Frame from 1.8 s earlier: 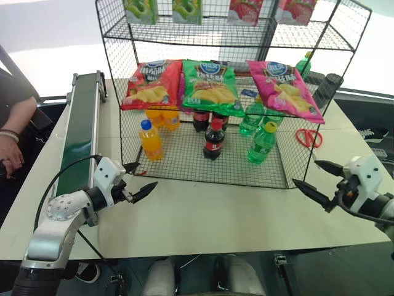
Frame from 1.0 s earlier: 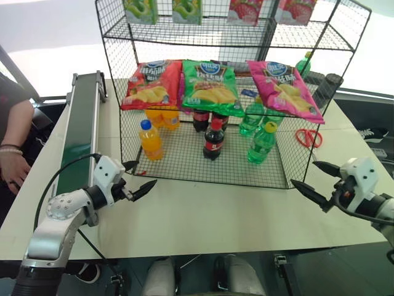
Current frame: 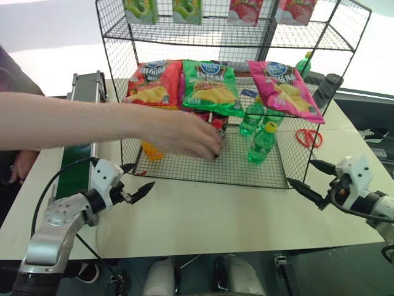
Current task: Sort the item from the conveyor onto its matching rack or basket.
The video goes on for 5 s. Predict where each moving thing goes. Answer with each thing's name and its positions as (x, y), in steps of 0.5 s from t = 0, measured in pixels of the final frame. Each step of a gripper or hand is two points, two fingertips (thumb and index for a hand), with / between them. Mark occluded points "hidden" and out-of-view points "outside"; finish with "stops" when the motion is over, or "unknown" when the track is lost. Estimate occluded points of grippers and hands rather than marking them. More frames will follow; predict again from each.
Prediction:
green soda bottle with yellow cap: (262, 143) (262, 143) (259, 150) (166, 97) (58, 60) (68, 62) (72, 68) (71, 74) (69, 82) (66, 92) (65, 101)
left gripper: (137, 163)/(155, 181) (137, 164)/(155, 182) (137, 164)/(155, 182) (138, 162)/(156, 180) (134, 163)/(154, 179) (95, 160)/(119, 167) (55, 168)/(85, 163) (44, 172)/(75, 163) (41, 173)/(72, 164) stops
right gripper: (308, 160)/(286, 178) (305, 159)/(284, 177) (301, 156)/(280, 174) (297, 156)/(277, 174) (291, 155)/(272, 174) (244, 153)/(230, 175) (224, 155)/(210, 180) (215, 165)/(202, 189) (208, 170)/(197, 195) (204, 169)/(193, 196) (201, 164)/(190, 191)
hand on the left: (10, 181)/(18, 183) outside outside (17, 183)/(25, 186) (23, 180)/(28, 183) (21, 177)/(27, 183) (16, 178)/(23, 186) (7, 180)/(17, 190) (1, 177)/(13, 188) (0, 174)/(15, 183) (5, 173)/(18, 181)
hand on the right: (212, 137)/(224, 139) (261, 132)/(280, 129) (269, 132)/(280, 131) (146, 62)/(164, 56) (37, 37)/(51, 30) (54, 48)/(64, 41) (20, 107)/(26, 103) (3, 163)/(8, 164) (0, 183)/(8, 183) (0, 183)/(10, 176) (0, 183)/(18, 175)

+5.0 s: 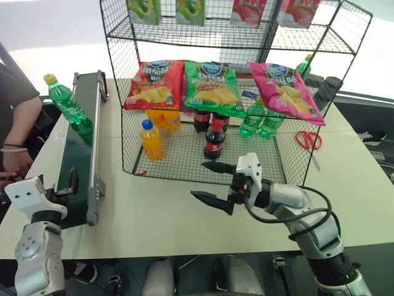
green soda bottle with yellow cap: (65, 101) (62, 111) (59, 123) (55, 135) (51, 150) (46, 167) (59, 155) (133, 152) (189, 159) (200, 161) (233, 152)
left gripper: (42, 175)/(74, 166) (52, 181)/(83, 174) (49, 180)/(81, 173) (45, 179)/(78, 173) (44, 180)/(76, 173) (42, 180)/(72, 172) (56, 163)/(88, 158) (127, 155)/(154, 165) (185, 159)/(201, 180) (195, 158)/(209, 185) (179, 161)/(195, 187)
right gripper: (201, 164)/(190, 191) (201, 167)/(190, 194) (201, 169)/(190, 197) (201, 171)/(190, 199) (201, 171)/(190, 199) (200, 172)/(190, 200) (200, 171)/(190, 200) (200, 159)/(189, 188) (201, 151)/(187, 178) (201, 151)/(188, 173) (239, 145)/(222, 157)

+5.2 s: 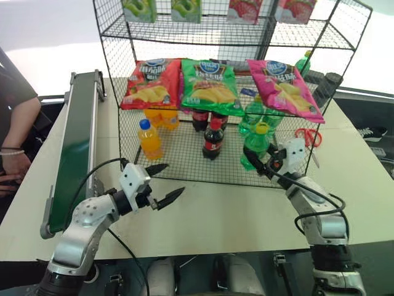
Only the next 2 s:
left gripper: (169, 165)/(185, 187) (173, 160)/(190, 182) (172, 160)/(189, 182) (166, 156)/(184, 178) (153, 162)/(171, 181)
right gripper: (263, 141)/(243, 147) (272, 138)/(250, 141) (275, 137)/(247, 140) (278, 148)/(256, 157) (285, 154)/(265, 170)

